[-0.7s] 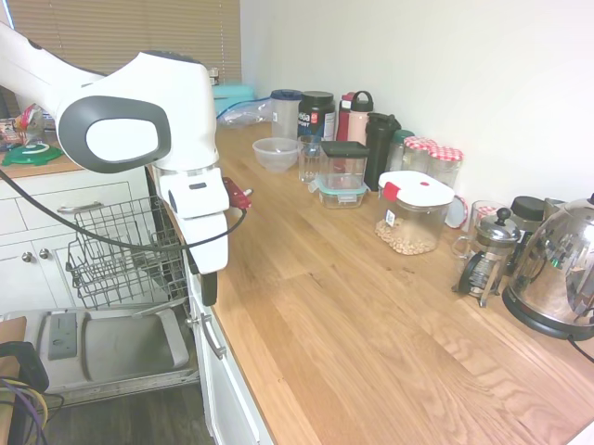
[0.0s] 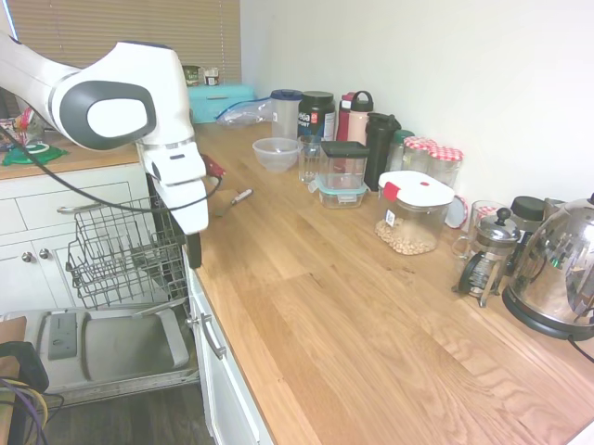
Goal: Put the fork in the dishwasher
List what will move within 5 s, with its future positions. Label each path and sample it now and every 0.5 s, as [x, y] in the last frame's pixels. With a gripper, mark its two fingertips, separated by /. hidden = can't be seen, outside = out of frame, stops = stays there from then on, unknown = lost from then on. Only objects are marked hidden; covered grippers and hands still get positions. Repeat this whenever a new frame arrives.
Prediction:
fork with white handle: [233, 202] [233, 202] [233, 202] [233, 202] [233, 202] [234, 202] [234, 202] [234, 201] [219, 195] [183, 190] [142, 202]
robot gripper with black fingers: [195, 268]/[187, 244] [204, 230]/[190, 213] [217, 203]/[199, 191] [236, 206]/[217, 194] [241, 209]/[223, 198] [241, 206]/[229, 200] [241, 204]/[234, 200] [240, 202]/[236, 199] [225, 196]/[220, 193] [189, 190]/[184, 188] [147, 202]/[143, 199]

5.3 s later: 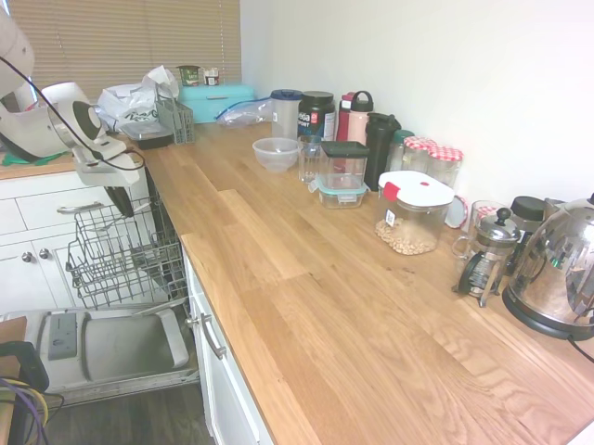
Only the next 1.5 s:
fork with white handle: [125, 216] [126, 241] [139, 248] [139, 250]
robot gripper with black fingers: [130, 217]/[125, 214] [130, 241]/[125, 238] [145, 248]/[139, 245] [143, 249]/[135, 243]

